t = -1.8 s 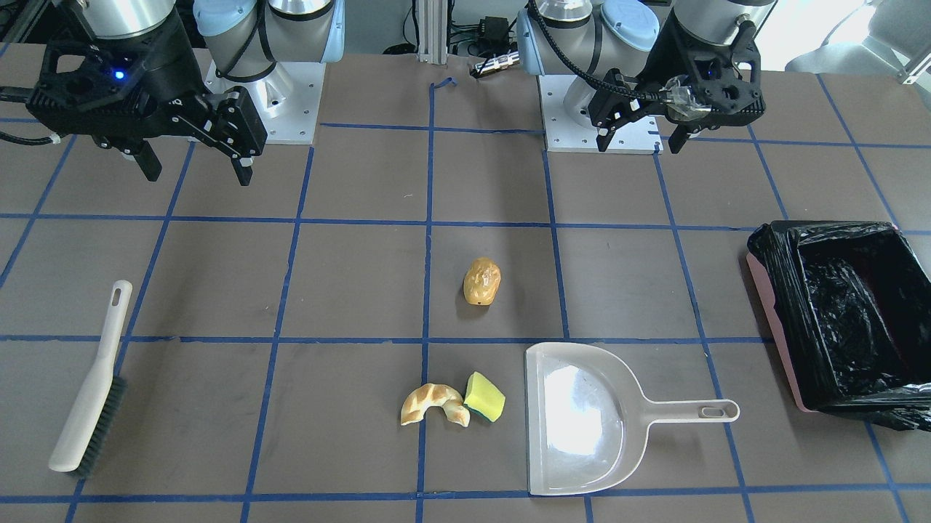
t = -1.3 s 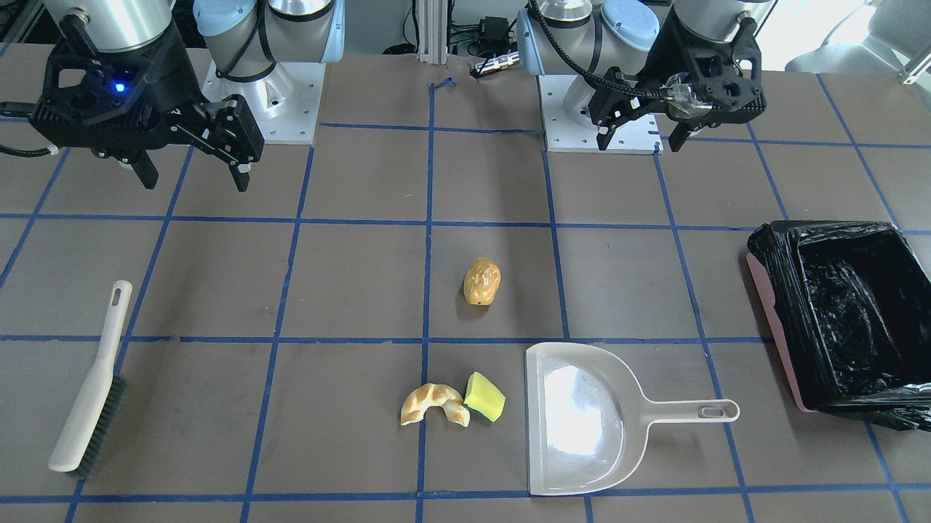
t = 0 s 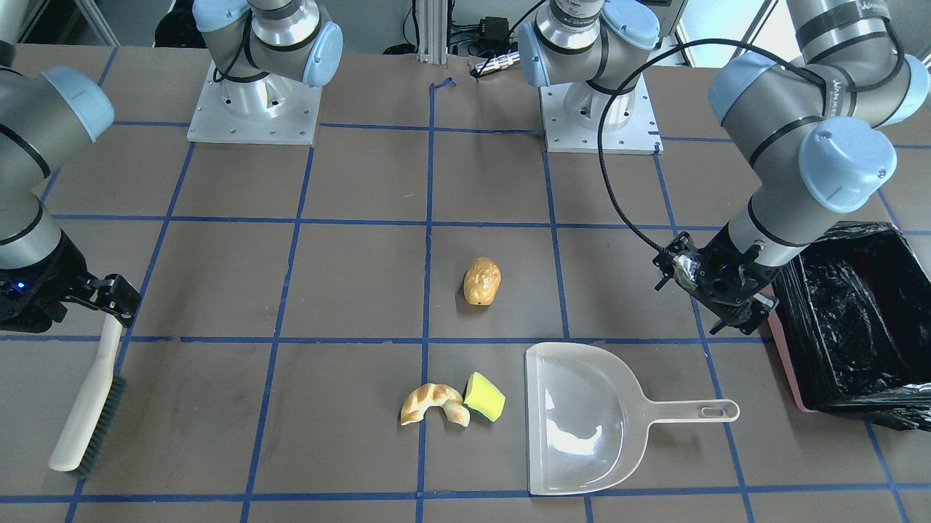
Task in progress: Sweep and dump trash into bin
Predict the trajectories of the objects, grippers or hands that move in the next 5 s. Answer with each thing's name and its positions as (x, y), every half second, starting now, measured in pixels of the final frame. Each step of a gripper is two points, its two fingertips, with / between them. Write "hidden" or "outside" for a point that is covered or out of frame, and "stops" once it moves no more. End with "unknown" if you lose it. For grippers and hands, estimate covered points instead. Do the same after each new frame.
white hand brush: (93, 389) (93, 389) (93, 389) (93, 389) (92, 391) (91, 393) (114, 392) (172, 389) (236, 384) (302, 378) (368, 372)
robot's left gripper: (708, 329)/(658, 289) (718, 401)/(687, 347) (712, 433)/(689, 381) (702, 437)/(682, 388) (693, 428)/(682, 399) (693, 426)/(685, 405) (688, 422)/(681, 401) (669, 416)/(665, 396) (671, 418)/(667, 398) (677, 420)/(674, 400) (678, 420)/(675, 400)
robot's right gripper: (128, 323)/(64, 317) (130, 336)/(71, 331) (140, 327)/(89, 322) (134, 327)/(98, 324) (128, 326)/(102, 323) (119, 328)/(103, 327) (118, 324)/(101, 324) (183, 319)/(165, 319) (298, 313)/(281, 313) (366, 309)/(350, 308) (400, 311)/(385, 310)

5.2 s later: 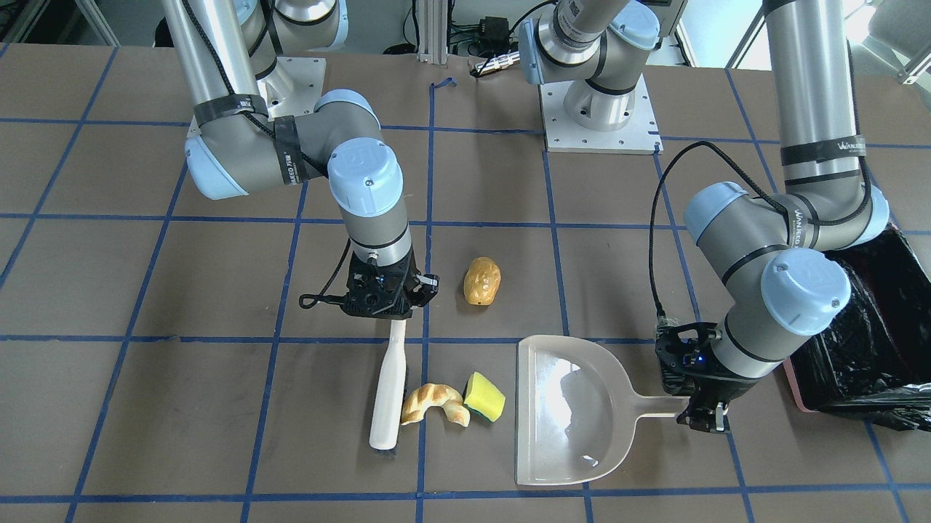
white hand brush: (390, 370) (430, 373) (469, 373) (500, 368) (511, 366) (485, 340) (427, 294) (421, 272) (424, 254) (458, 264) (496, 276)
white dustpan: (589, 410) (590, 411) (591, 411) (591, 411) (591, 411) (593, 394) (599, 362) (587, 321) (573, 278) (576, 276) (582, 277)
brown potato: (482, 280) (482, 280) (482, 280) hidden (482, 280) (482, 280) (482, 280) (482, 280) (482, 280) (504, 283) (529, 287)
croissant: (435, 404) (471, 401) (506, 398) (537, 395) (547, 396) (554, 381) (559, 351) (549, 312) (536, 271) (546, 268) (558, 270)
yellow-green sponge: (484, 395) (506, 384) (529, 372) (551, 363) (555, 364) (559, 349) (562, 319) (551, 283) (537, 245) stops
robot's left gripper: (678, 420)/(675, 400) (679, 421)/(675, 401) (681, 422)/(677, 402) (681, 422)/(677, 402) (681, 422)/(677, 402) (694, 420)/(689, 400) (695, 372)/(690, 353) (660, 296)/(658, 280) (649, 275)/(646, 260) (662, 278)/(658, 262) (660, 279)/(657, 263)
robot's right gripper: (408, 312)/(393, 311) (449, 317)/(434, 315) (488, 318)/(473, 316) (526, 312)/(511, 310) (545, 310)/(530, 307) (515, 294)/(499, 291) (452, 233)/(435, 230) (422, 196)/(407, 193) (442, 207)/(428, 205) (471, 217)/(458, 215) (513, 232)/(499, 230)

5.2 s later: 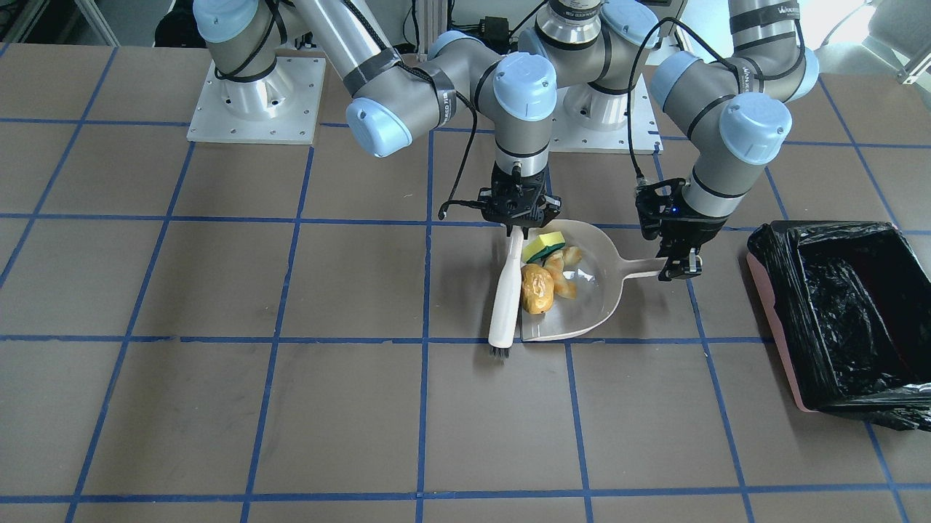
white hand brush: (508, 280) (505, 286) (501, 291) (467, 303) (315, 342) (163, 381) (97, 400) (75, 408) (84, 402) (92, 398) (96, 398)
white dustpan: (583, 278) (584, 279) (584, 281) (600, 282) (672, 283) (743, 285) (833, 279) (901, 269) (917, 258) (928, 254) (906, 277)
brown potato: (537, 288) (547, 294) (557, 300) (580, 306) (652, 309) (724, 312) (823, 304) (885, 302) (862, 320) (843, 340) (834, 359)
croissant: (561, 270) (566, 270) (571, 269) (589, 268) (657, 267) (724, 266) (812, 259) (871, 260) (859, 283) (856, 309) (868, 333)
yellow-green sponge: (543, 247) (542, 249) (541, 251) (554, 254) (623, 261) (691, 267) (784, 263) (853, 269) (866, 301) (880, 330) (893, 346)
robot's left gripper: (660, 279)/(656, 263) (659, 280)/(656, 264) (659, 280)/(655, 265) (665, 284)/(661, 269) (726, 295)/(718, 278) (836, 275)/(823, 258) outside/(927, 239) outside outside outside outside
robot's right gripper: (525, 235)/(511, 233) (553, 234)/(539, 232) (544, 240)/(530, 238) (498, 242)/(482, 241) (380, 263)/(362, 262) (202, 308)/(183, 307) (102, 339)/(83, 339) (107, 342)/(90, 341) (116, 338)/(99, 337) stops

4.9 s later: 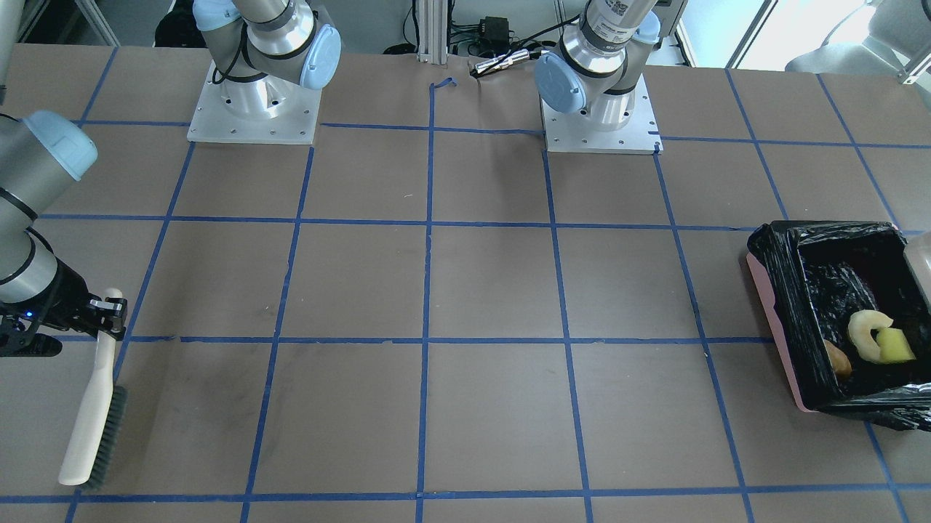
white dustpan: (928, 261) (834, 326) (741, 390) (658, 416) (612, 409) (606, 413) (600, 415) stops
robot's left gripper: outside outside (907, 384)/(889, 363) (751, 421)/(742, 399) (700, 416)/(696, 396) (690, 418)/(687, 398) (693, 424)/(688, 403) (689, 424)/(685, 403) (685, 424)/(681, 403) (697, 431)/(677, 375) (703, 339)/(662, 285)
robot's right gripper: (121, 335)/(105, 335) (120, 335)/(102, 335) (123, 333)/(92, 332) (124, 319)/(77, 319) (126, 293)/(56, 296) (178, 273)/(101, 277) (229, 232)/(150, 235) (239, 211)/(161, 215) (237, 202)/(157, 205) (238, 193)/(159, 196) (239, 194)/(159, 198)

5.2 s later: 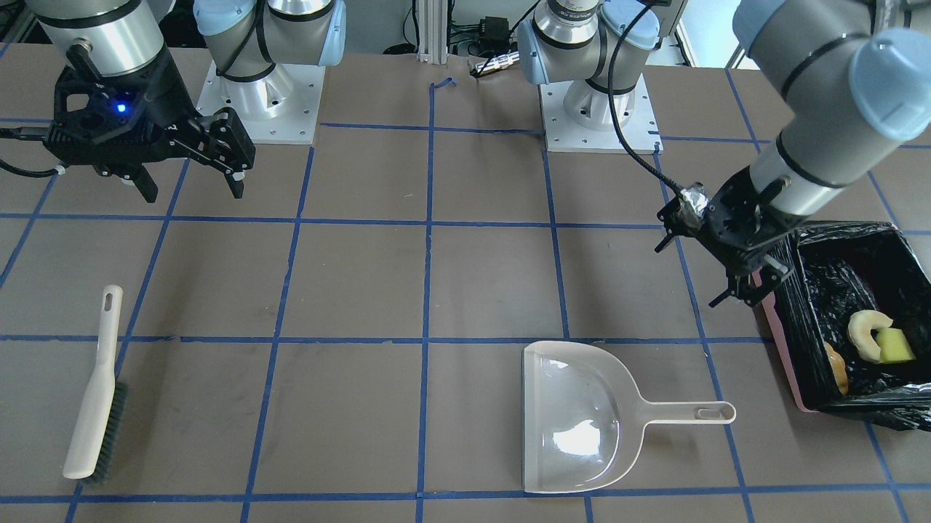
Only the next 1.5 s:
robot's left gripper: (708, 300)/(659, 251) (700, 207)/(633, 183) (672, 201)/(600, 196) (666, 206)/(593, 203)

